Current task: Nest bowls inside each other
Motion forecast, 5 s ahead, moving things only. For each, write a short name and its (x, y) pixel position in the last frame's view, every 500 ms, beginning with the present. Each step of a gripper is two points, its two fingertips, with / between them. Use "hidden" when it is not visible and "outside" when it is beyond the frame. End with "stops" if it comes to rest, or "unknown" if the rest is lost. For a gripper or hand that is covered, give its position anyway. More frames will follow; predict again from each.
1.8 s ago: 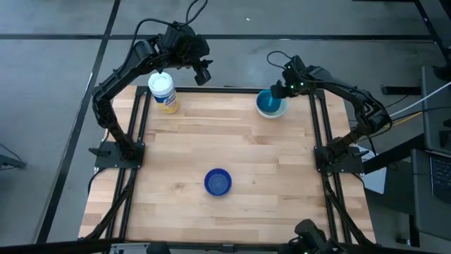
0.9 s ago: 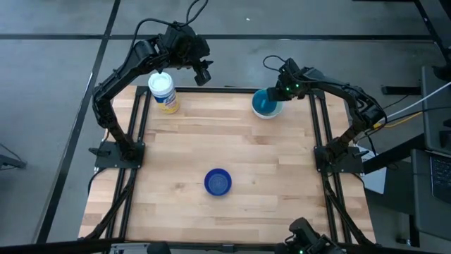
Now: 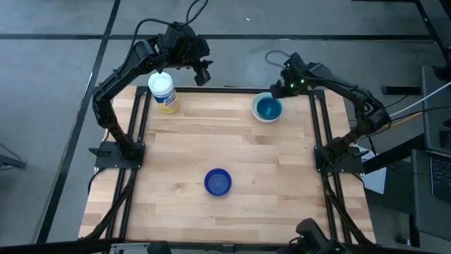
dark blue bowl: (218, 182) (218, 182) (218, 182) (218, 182) (218, 182) (218, 182) (218, 182) (218, 182) (218, 182) (217, 182) (225, 119)
robot's left gripper: (209, 55)/(212, 62) (208, 57)/(211, 64) (207, 57)/(211, 64) (208, 58)/(211, 65) (208, 59)/(211, 66) (208, 59)/(210, 66) (206, 96)/(207, 102) (210, 149)/(210, 154) (216, 162)/(216, 168) (217, 169)/(217, 174) (226, 114)/(226, 114)
robot's right gripper: (276, 98)/(281, 97) (278, 99)/(283, 98) (277, 108)/(282, 107) (285, 111)/(285, 111) (279, 112)/(279, 112) (275, 105)/(275, 105) (244, 126)/(245, 124) (242, 140)/(244, 136) (240, 139)/(242, 136) (240, 141)/(241, 138) (244, 116)/(244, 114)

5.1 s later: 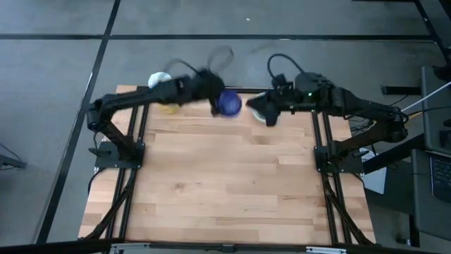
dark blue bowl: (228, 103) (228, 60) (232, 63) (237, 65) (239, 79) (255, 96) (264, 107) stops
robot's left gripper: (224, 92)/(224, 92) (220, 45)/(220, 45) (226, 47)/(226, 47) (231, 53)/(231, 53) (234, 52)/(236, 59) (211, 32)/(216, 41) (203, 37)/(208, 45) (204, 37)/(209, 46) (204, 36)/(209, 44) (177, 23)/(181, 30) (63, 75)/(65, 83)
robot's right gripper: (246, 106)/(247, 103) (242, 74)/(247, 71) (245, 65)/(250, 63) (246, 63)/(249, 62) (251, 72)/(251, 72) (268, 89)/(268, 89) (273, 105)/(273, 105) (276, 104)/(276, 104) (271, 106)/(277, 104) (271, 73)/(276, 67) (352, 91)/(357, 79)

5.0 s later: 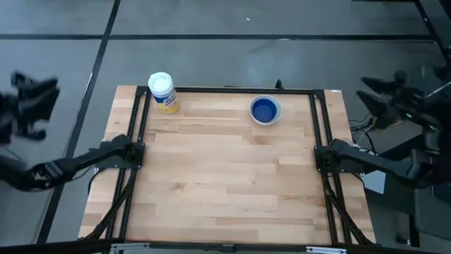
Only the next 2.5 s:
robot's left gripper: (63, 75)/(65, 83) (49, 132)/(52, 138) (67, 155)/(71, 161) (111, 120)/(116, 126) (138, 95)/(142, 101) (156, 95)/(159, 100)
robot's right gripper: (352, 91)/(357, 79) (364, 119)/(369, 107) (337, 121)/(341, 110) (302, 117)/(304, 107) (298, 119)/(301, 107) (296, 118)/(299, 108)

